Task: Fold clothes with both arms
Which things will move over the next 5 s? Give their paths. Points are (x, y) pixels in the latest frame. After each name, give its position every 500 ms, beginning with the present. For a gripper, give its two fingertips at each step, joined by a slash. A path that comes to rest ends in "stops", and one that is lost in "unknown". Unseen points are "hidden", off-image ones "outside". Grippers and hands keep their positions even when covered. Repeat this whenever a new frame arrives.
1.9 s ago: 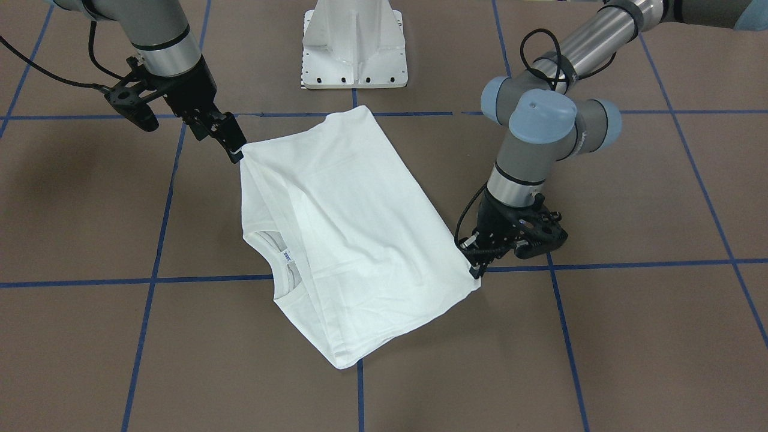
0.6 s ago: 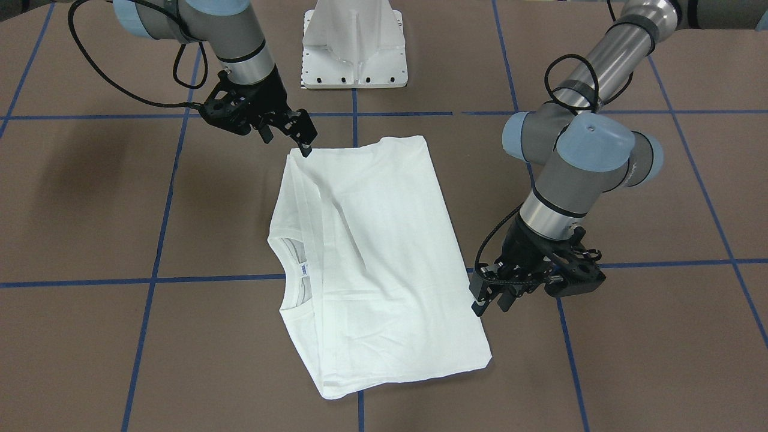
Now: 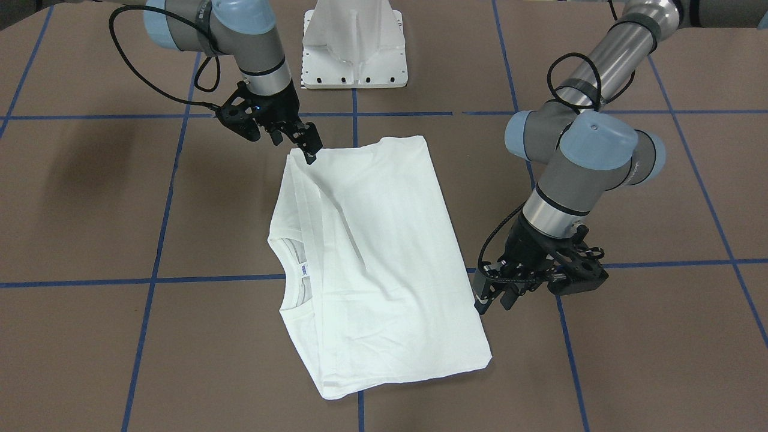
robot's left gripper: (503, 307)/(479, 311) (503, 307)/(479, 311) (502, 307)/(478, 311) (502, 306)/(478, 310) (500, 306)/(476, 309) (499, 304)/(475, 307) (499, 303)/(474, 307) (498, 303)/(473, 306) (493, 292)/(469, 295) (454, 195)/(434, 197) (428, 149)/(409, 152)
robot's right gripper: (311, 162)/(280, 145) (308, 169)/(279, 151) (309, 165)/(281, 150) (307, 165)/(281, 151) (306, 166)/(281, 153) (304, 166)/(283, 156) (302, 168)/(283, 158) (294, 164)/(292, 163) (297, 159)/(295, 158) (303, 147)/(301, 146) (306, 141)/(304, 140)

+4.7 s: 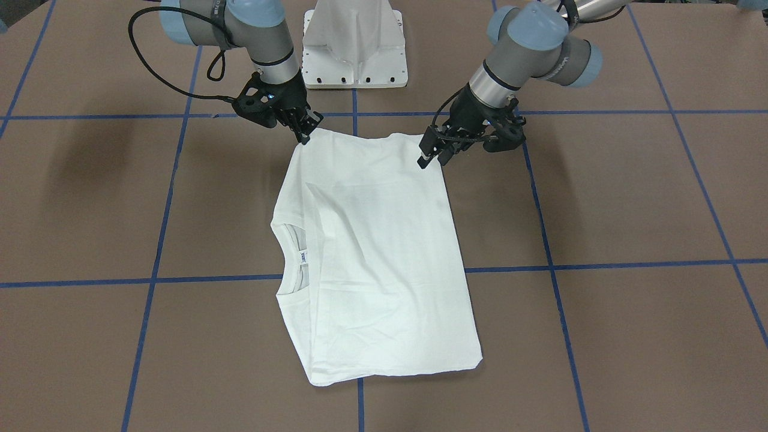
white T-shirt: (373, 258) (373, 257) (373, 256) (373, 256) (373, 255) (373, 254) (367, 225) (362, 201) (367, 226) (372, 250) (373, 264)
robot's left gripper: (440, 167)/(421, 169) (427, 145)/(409, 149) (434, 142)/(415, 148) (436, 141)/(417, 147) (434, 139)/(417, 144) (427, 140)/(423, 141) (427, 119)/(427, 119) (418, 78)/(417, 78) (412, 147)/(412, 147) (439, 250)/(439, 250) (463, 291)/(462, 292)
robot's right gripper: (305, 143)/(303, 142) (305, 141)/(304, 140) (305, 141)/(303, 140) (304, 141)/(302, 140) (304, 140)/(303, 140) (304, 140)/(302, 139) (304, 126)/(302, 126) (291, 91)/(289, 90) (292, 158)/(290, 157) (302, 258)/(299, 256) (304, 316)/(300, 313)

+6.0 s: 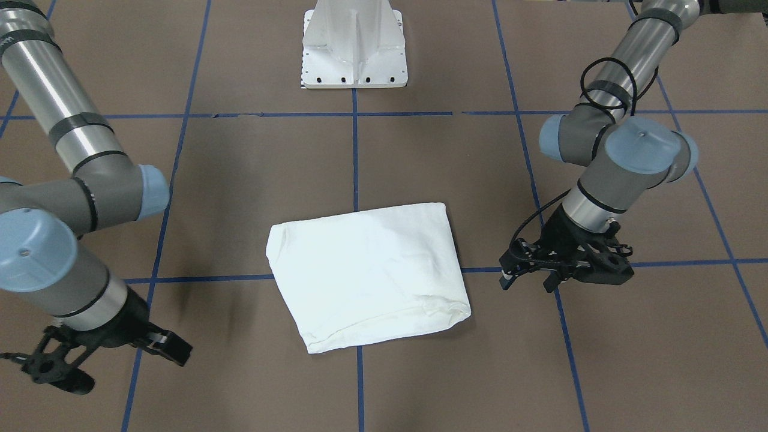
robot's left gripper: (544, 290)/(503, 288) (675, 299)/(624, 282) outside/(727, 234) outside outside outside outside outside outside stops
robot's right gripper: (186, 360)/(143, 343) (16, 334)/outside outside outside outside outside outside outside outside outside outside

